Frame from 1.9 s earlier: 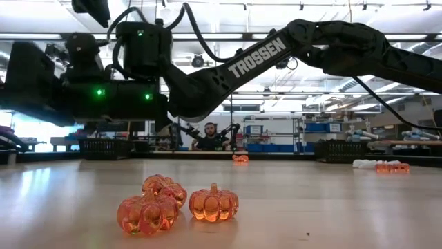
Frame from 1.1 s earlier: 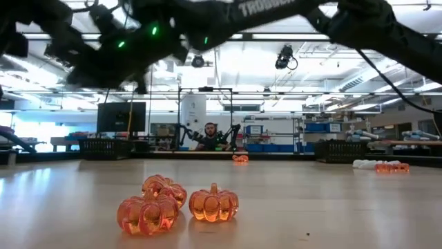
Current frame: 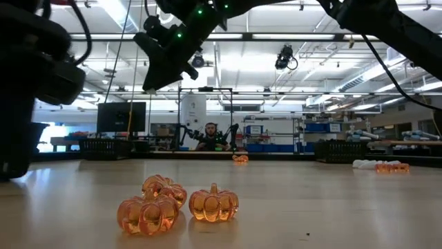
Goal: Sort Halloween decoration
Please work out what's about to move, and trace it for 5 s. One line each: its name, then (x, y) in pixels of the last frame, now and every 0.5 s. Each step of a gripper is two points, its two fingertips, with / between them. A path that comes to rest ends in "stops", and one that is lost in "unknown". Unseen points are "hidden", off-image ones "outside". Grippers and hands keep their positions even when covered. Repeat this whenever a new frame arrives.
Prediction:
black slotted basket: (17, 151) (35, 150) stops
robot's left gripper: outside/(11, 142) (43, 123)/(54, 112) (25, 83)/(34, 78) (45, 81)/(54, 73) (93, 100)/(91, 90) (65, 130)/(61, 127) (78, 99)/(77, 94) (98, 65)/(98, 58) (100, 65)/(100, 59) (100, 66)/(101, 59) (97, 67)/(97, 61)
robot's right gripper: (145, 88)/(149, 90) (137, 103)/(142, 106) (43, 54)/(50, 63) (54, 66)/(82, 105) (232, 48)/(240, 64) outside outside outside outside outside outside

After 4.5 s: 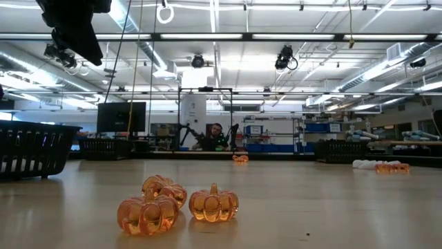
robot's left gripper: (100, 66)/(101, 59) (97, 67)/(97, 61) (91, 68)/(91, 62) (91, 68)/(91, 62) (93, 67)/(93, 61) (91, 67)/(91, 60) (88, 39)/(86, 30) (87, 36)/(84, 27) (93, 36)/(92, 28) (102, 30)/(101, 22) (141, 25)/(143, 13)
robot's right gripper: outside outside outside outside outside outside (212, 83)/(215, 89) (119, 58)/(123, 63) (33, 90)/(43, 99) (96, 85)/(121, 103) (268, 83)/(283, 92)

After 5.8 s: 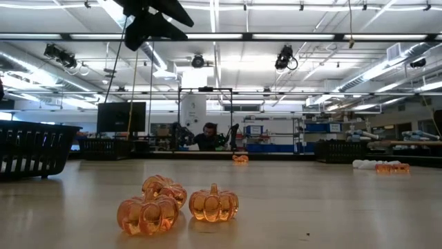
robot's left gripper: (187, 38)/(193, 25) (192, 48)/(199, 36) (192, 49)/(198, 37) (192, 49)/(198, 37) (192, 51)/(198, 39) (177, 46)/(183, 35) (141, 45)/(145, 35) (119, 52)/(122, 43) (111, 57)/(112, 49) (130, 94)/(125, 80) (88, 161)/(76, 152)
robot's right gripper: outside outside outside outside outside (393, 109)/(404, 119) (155, 70)/(161, 81) (49, 81)/(60, 93) (80, 78)/(107, 99) (252, 60)/(268, 65) (303, 69)/(319, 76)

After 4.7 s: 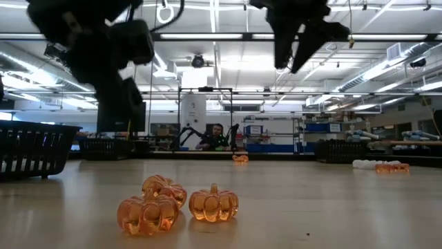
black slotted basket: (36, 150) (26, 149) (21, 149) stops
translucent orange pumpkin: (401, 167) (401, 167) (401, 167) (403, 167) (410, 167) stops
robot's left gripper: (133, 114)/(124, 100) (77, 158)/(66, 150) (129, 111)/(128, 101) (164, 79)/(166, 69) (160, 82)/(162, 73) (160, 83)/(163, 74) (161, 84)/(163, 75) (161, 85)/(163, 76) stops
robot's right gripper: (279, 68)/(295, 73) (322, 74)/(337, 80) (379, 131)/(396, 130) (373, 164)/(390, 164) (381, 174)/(396, 174) (374, 166)/(386, 166) (397, 161)/(408, 158) (401, 171)/(413, 169) (391, 168)/(402, 165) (385, 162)/(395, 159) (376, 162)/(386, 160)

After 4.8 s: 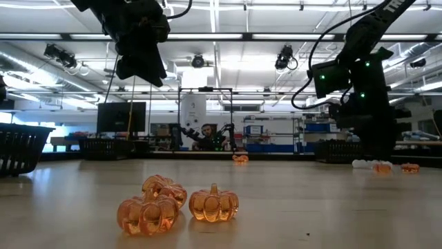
white ghost figurine: (377, 164) (377, 164) (378, 164) (330, 145) (269, 122) (208, 98) (97, 78) (22, 101) hidden hidden hidden
robot's left gripper: (161, 86)/(164, 78) (161, 87)/(165, 79) (161, 87)/(165, 79) (161, 87)/(165, 79) (153, 89)/(158, 81) (137, 64)/(140, 54) (128, 64)/(130, 55) (111, 67)/(110, 59) (113, 66)/(112, 58) (112, 67)/(112, 60) (117, 67)/(118, 60)
robot's right gripper: (378, 162)/(389, 159) (372, 162)/(382, 161) (381, 167)/(393, 165) (381, 171)/(389, 170) (352, 153)/(357, 154) (218, 98)/(221, 103) (88, 69)/(94, 77) (9, 94)/(33, 116) (137, 68)/(159, 80) (284, 105)/(300, 101) (358, 135)/(377, 131)

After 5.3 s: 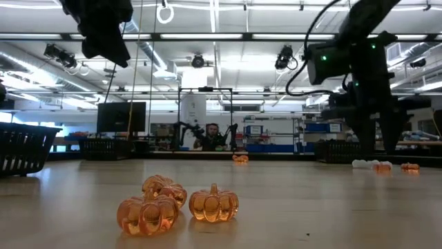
white ghost figurine: (372, 165) (372, 165) (365, 165) (347, 164) stops
white ghost figurine: (359, 164) (358, 164) (354, 163) (340, 163) stops
robot's left gripper: (126, 67)/(128, 60) (136, 80)/(141, 74) (145, 81)/(150, 74) (123, 88)/(128, 81) (118, 87)/(123, 79) (113, 84)/(118, 76) (107, 78)/(113, 69) (123, 71)/(128, 62) (127, 71)/(134, 62) (157, 70)/(164, 60) (170, 92)/(178, 83)
robot's right gripper: (373, 158)/(392, 155) (374, 170)/(389, 168) (367, 166)/(370, 166) (258, 116)/(262, 119) (156, 99)/(160, 103) (53, 81)/(59, 88) (13, 74)/(41, 99) (158, 85)/(175, 94) (225, 87)/(238, 96) (331, 115)/(342, 120) (382, 154)/(390, 155)

